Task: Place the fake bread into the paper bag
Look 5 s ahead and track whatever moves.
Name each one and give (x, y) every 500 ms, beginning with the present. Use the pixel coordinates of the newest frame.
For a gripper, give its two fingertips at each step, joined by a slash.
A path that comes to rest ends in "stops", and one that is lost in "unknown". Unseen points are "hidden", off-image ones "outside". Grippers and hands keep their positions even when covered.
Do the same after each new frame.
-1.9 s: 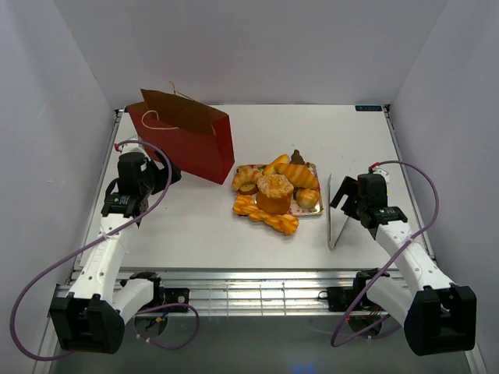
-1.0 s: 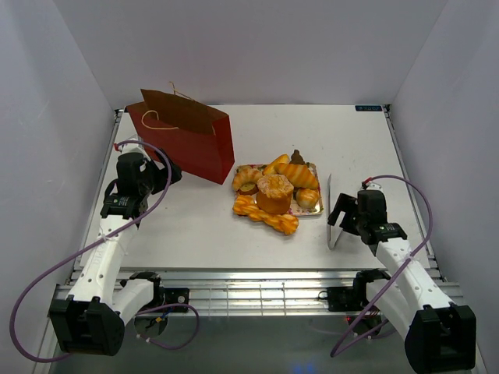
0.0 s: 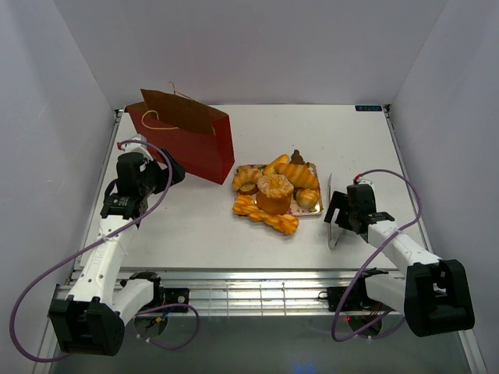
metal tongs: (338, 212) (338, 212) (338, 212) (338, 212) (339, 209) (340, 198) (340, 187) (332, 188) (314, 191) (304, 195) (293, 199)
robot's right gripper: (328, 217)/(350, 223) (326, 214)/(349, 220) (326, 212)/(350, 219) (328, 213)/(348, 219) (330, 213)/(348, 218) (331, 200)/(350, 205) (334, 189)/(353, 193) (322, 189)/(340, 190) (304, 194)/(319, 192) (285, 209)/(299, 202) (282, 207)/(296, 199)

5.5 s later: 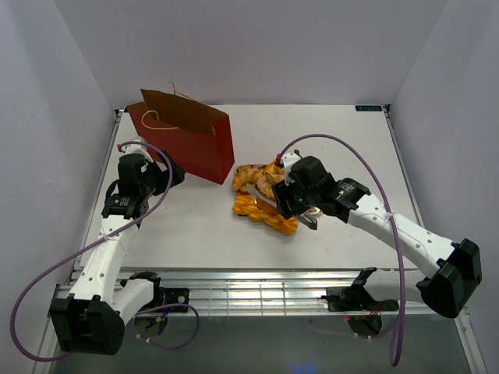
metal tongs: (284, 203) (284, 202) (287, 199) (291, 193) (289, 183) (277, 163) (256, 132) (232, 115) (220, 113) (216, 115) (215, 114)
tall round bread: (274, 194) (274, 194) (275, 194) (272, 188) (263, 177) (245, 154) (221, 121) (198, 107) (190, 106) (188, 110) hidden
robot's right gripper: (278, 210)/(291, 201) (279, 207)/(289, 201) (283, 203)/(289, 199) (288, 195)/(292, 192) (285, 190)/(289, 187) (272, 169)/(276, 166) (253, 136)/(258, 133) (226, 119)/(230, 117) (215, 116)/(219, 114) (212, 121)/(216, 118) (211, 120)/(217, 116)

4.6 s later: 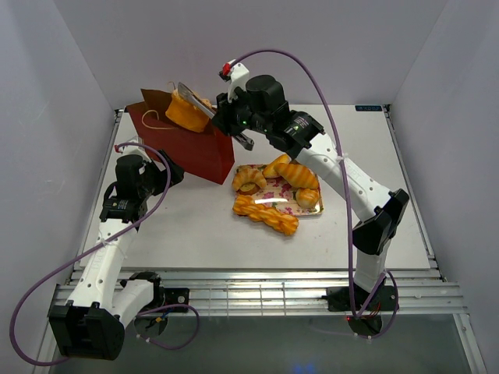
metal tongs: (216, 115) (215, 113) (217, 113) (239, 130) (281, 170) (290, 206) (284, 212) (281, 209) (281, 203) (284, 188) (278, 167)
curved croissant: (248, 178) (248, 178) (248, 178) (248, 178) (248, 178) (248, 178) (248, 178) (248, 178) (248, 173) (247, 154) (237, 129)
robot's right gripper: (212, 121)/(216, 118) (210, 119)/(218, 115) (209, 120)/(219, 113) (234, 133)/(244, 127) (275, 176)/(286, 171) (286, 212)/(296, 209) (278, 216)/(291, 211) (275, 211)/(287, 207) (276, 208)/(282, 205) (278, 193)/(283, 191) (282, 169)/(288, 167)

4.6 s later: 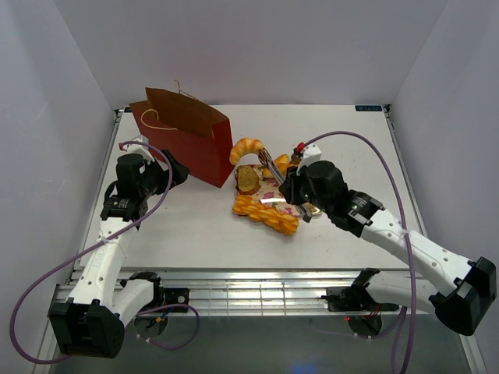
metal tongs: (285, 185) (276, 161) (264, 143) (245, 137) (240, 133) (254, 138) (276, 152) (298, 176) (306, 191) (306, 196) (306, 196)
curved croissant: (246, 149) (234, 122) (219, 106) (199, 105) (200, 127) stops
robot's right gripper: (280, 187)/(285, 186) (280, 161)/(285, 159) (257, 144)/(263, 142) (238, 141)/(245, 137) (234, 141)/(245, 135) (243, 140)/(255, 134) (270, 158)/(283, 153) (295, 186)/(311, 181) (300, 196)/(318, 190) (301, 202)/(319, 194) (302, 203)/(321, 194)

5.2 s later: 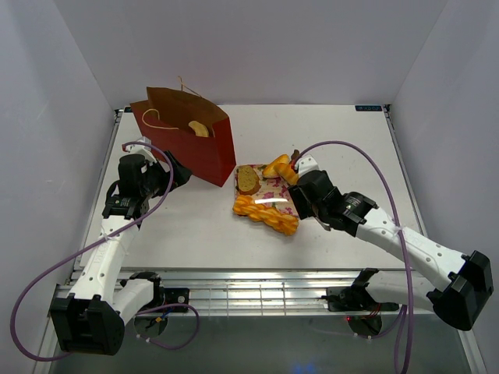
metal tongs: (305, 197) (305, 197) (304, 200) (306, 198) (303, 192) (281, 166) (248, 139) (228, 132) stops
striped tapered bread roll: (298, 175) (298, 175) (296, 175) (291, 168) (279, 160) (248, 132) (209, 105) (188, 102) stops
robot's right gripper: (301, 204)/(320, 195) (304, 205)/(322, 196) (306, 206)/(317, 200) (306, 204)/(316, 199) (300, 197)/(309, 193) (279, 170)/(287, 166) (241, 140)/(248, 136) (222, 137)/(228, 133) (219, 139)/(226, 135) (220, 140)/(230, 134) (219, 140)/(232, 133)

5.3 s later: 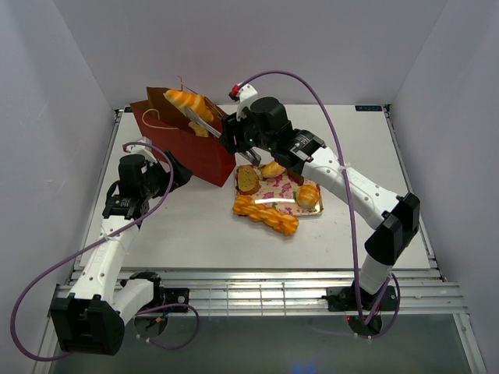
metal tongs: (225, 132) (225, 130) (241, 142) (271, 173) (281, 197) (288, 218) (294, 229) (295, 231) (293, 231) stops
striped tapered bread roll: (189, 104) (203, 132) hidden hidden hidden hidden hidden hidden hidden hidden hidden
robot's right gripper: (219, 140)/(232, 132) (219, 140)/(234, 131) (231, 140)/(246, 131) (264, 178)/(279, 171) (280, 212)/(295, 204) (284, 232)/(299, 222) (289, 238)/(303, 226) (290, 238)/(304, 227) (289, 239)/(301, 229) (289, 236)/(297, 229) (288, 233)/(295, 227)

